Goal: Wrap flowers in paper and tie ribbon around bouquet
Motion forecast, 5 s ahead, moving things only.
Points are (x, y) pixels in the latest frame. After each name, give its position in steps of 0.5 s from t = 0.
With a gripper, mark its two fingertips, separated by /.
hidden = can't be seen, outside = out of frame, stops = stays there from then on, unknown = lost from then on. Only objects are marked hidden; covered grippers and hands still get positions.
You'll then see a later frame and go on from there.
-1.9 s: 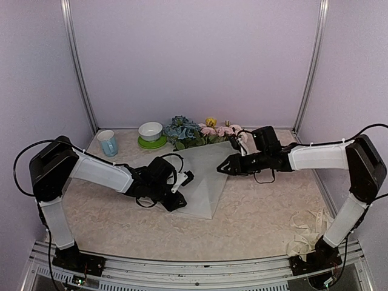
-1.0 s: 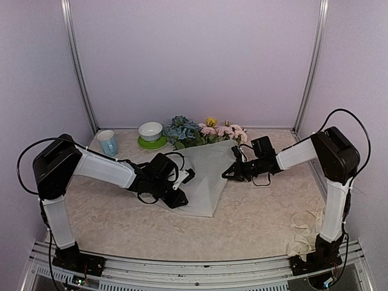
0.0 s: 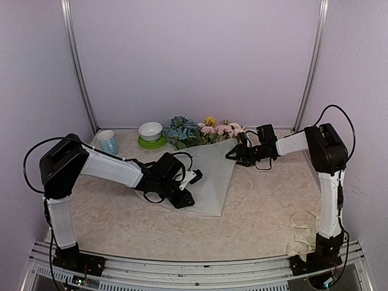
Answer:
robot's left gripper: (191, 202)/(193, 205) (191, 202)/(194, 205) (191, 201)/(195, 205) (184, 201)/(188, 204) (193, 203)/(196, 207) (178, 207)/(181, 209) (149, 209)/(153, 210) (133, 206)/(147, 202) (146, 205)/(157, 198) (150, 197)/(151, 197) (161, 191)/(161, 191)
robot's right gripper: (227, 156)/(233, 160) (235, 153)/(236, 154) (235, 147)/(241, 147) (205, 207)/(205, 207) (204, 214)/(204, 214) (204, 214)/(204, 214) (204, 214)/(204, 214) (204, 214)/(204, 214) (204, 213)/(204, 213) (204, 214)/(204, 214) (196, 201)/(196, 201)

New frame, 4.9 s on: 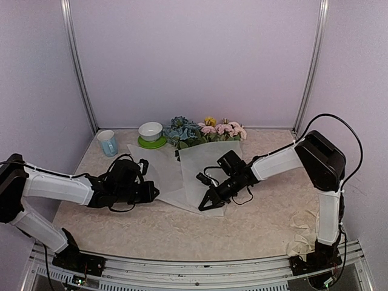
white wrapping paper: (190, 175) (193, 172) (203, 170) (204, 170) (204, 170) (209, 171) stops
robot's left gripper: (158, 192)/(158, 192) (163, 190)/(163, 190) (196, 179)/(196, 179) (199, 176)/(199, 176) (199, 179)/(199, 179) (210, 173)/(210, 173) (208, 179)/(208, 179) (209, 181)/(209, 181) (222, 173)/(222, 173) (220, 189)/(220, 189) (219, 189)/(219, 189)
robot's right gripper: (200, 209)/(200, 209) (196, 203)/(196, 203) (194, 201)/(194, 201) (196, 196)/(196, 196) (206, 202)/(207, 202) (199, 204)/(199, 204) (205, 199)/(205, 199) (229, 182)/(237, 185) (220, 188)/(221, 188) (224, 184)/(227, 185) (221, 176)/(227, 178)

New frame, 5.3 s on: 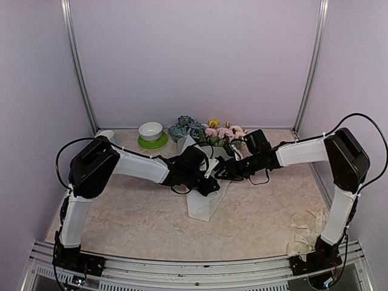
robot's left gripper: (219, 189)/(219, 189) (215, 188)/(221, 193) (200, 161)/(205, 167) (179, 158)/(189, 157) (198, 148)/(198, 148) (215, 139)/(215, 139) (214, 147)/(215, 148) (212, 145)/(217, 145) (194, 124)/(211, 130) (190, 179)/(204, 198) (193, 189)/(204, 206)
robot's right gripper: (216, 176)/(221, 177) (220, 175)/(220, 175) (222, 175)/(222, 175) (222, 175)/(222, 175) (222, 175)/(222, 175) (221, 175)/(222, 175) (218, 175)/(224, 177) (219, 181)/(219, 182) (219, 180)/(219, 180) (218, 179)/(219, 179) (223, 178)/(226, 179)

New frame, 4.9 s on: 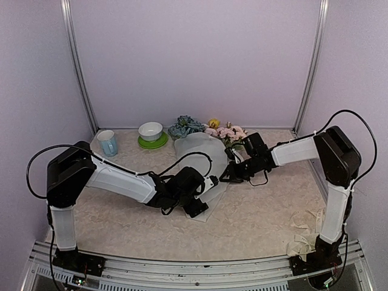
white wrapping paper: (203, 170) (204, 170) (206, 172) (207, 175) (210, 186) (213, 194) (213, 192) (212, 189) stops
blue flowers: (187, 132) (187, 132) (187, 133) (187, 134) (185, 141) (181, 145) (180, 145) stops
pink flowers: (226, 136) (226, 136) (226, 137) (227, 138) (227, 144) (226, 148) (225, 147) (223, 145) stops
yellow flower: (213, 124) (213, 124) (214, 125) (214, 126) (211, 132) (209, 135) (209, 134) (207, 133) stops
robot's left gripper: (192, 187)/(204, 207) (196, 194)/(204, 209) (198, 196)/(206, 211) (192, 186)/(201, 206) (190, 154)/(200, 161) (189, 157)/(199, 163) (188, 158)/(199, 164) (196, 146)/(211, 161) (216, 200)/(221, 212) (218, 204)/(221, 216) (218, 204)/(221, 216)
robot's right gripper: (221, 179)/(223, 180) (225, 179)/(239, 185) (218, 182)/(223, 186) (221, 186)/(221, 186) (229, 200)/(229, 200) (233, 206)/(236, 207) (233, 195)/(235, 196) (232, 191)/(232, 191) (231, 188)/(231, 188) (242, 179)/(251, 181) (278, 196)/(293, 201)

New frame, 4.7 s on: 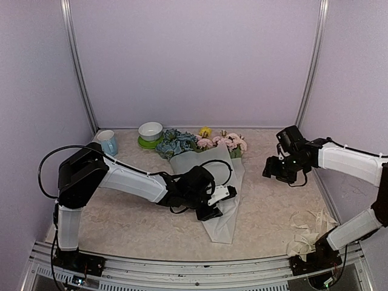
cream ribbon: (308, 234) (308, 234) (307, 231) (299, 211) (292, 192) (290, 192) (292, 196) stops
robot's right gripper: (263, 174)/(278, 178) (285, 212)/(300, 215) (282, 219)/(289, 220) (275, 147)/(275, 147) (305, 69)/(305, 69) (314, 143)/(329, 153) (259, 164)/(273, 167) (243, 191)/(255, 190) (238, 203)/(239, 203) (240, 196)/(247, 197) (227, 194)/(239, 197)

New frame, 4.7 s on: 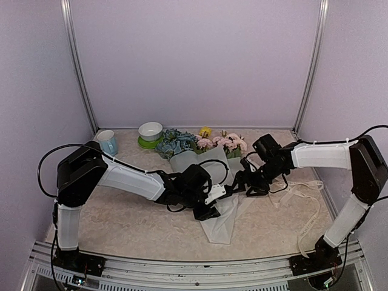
white wrapping paper: (212, 187) (210, 182) (208, 178) (206, 173) (206, 169) (206, 168) (206, 168) (206, 167) (206, 169) (207, 175) (206, 180)
blue flowers: (177, 144) (176, 142) (175, 141) (175, 139) (175, 137) (176, 136) (177, 136) (178, 135) (179, 136) (180, 137) (180, 139)
pink flowers: (222, 144) (221, 141) (219, 139) (218, 136) (219, 135) (220, 135) (221, 135) (222, 134) (223, 135) (223, 137) (224, 140)
yellow flower: (206, 133) (204, 131) (203, 128) (201, 126) (203, 125) (203, 124) (205, 124) (206, 124) (207, 124) (209, 126) (210, 128)
cream ribbon: (290, 198) (290, 198) (290, 198) (290, 198) (290, 198) (290, 198) (288, 203) (283, 209) (276, 210) (268, 204) (229, 193)
robot's left gripper: (215, 204)/(218, 216) (215, 204)/(218, 216) (210, 179)/(221, 202) (251, 183)/(257, 196) (238, 206)/(246, 220) (235, 208)/(239, 216) (232, 221)/(232, 221) (213, 227)/(213, 227) (169, 206)/(169, 206) (141, 144)/(141, 144) (109, 93)/(109, 93)
robot's right gripper: (230, 191)/(246, 195) (227, 197)/(235, 199) (226, 190)/(226, 190) (227, 182)/(227, 182) (228, 181)/(228, 181) (228, 179)/(228, 179) (228, 179)/(228, 179) (226, 174)/(226, 174) (226, 173)/(226, 173) (226, 183)/(226, 183) (225, 193)/(225, 193)

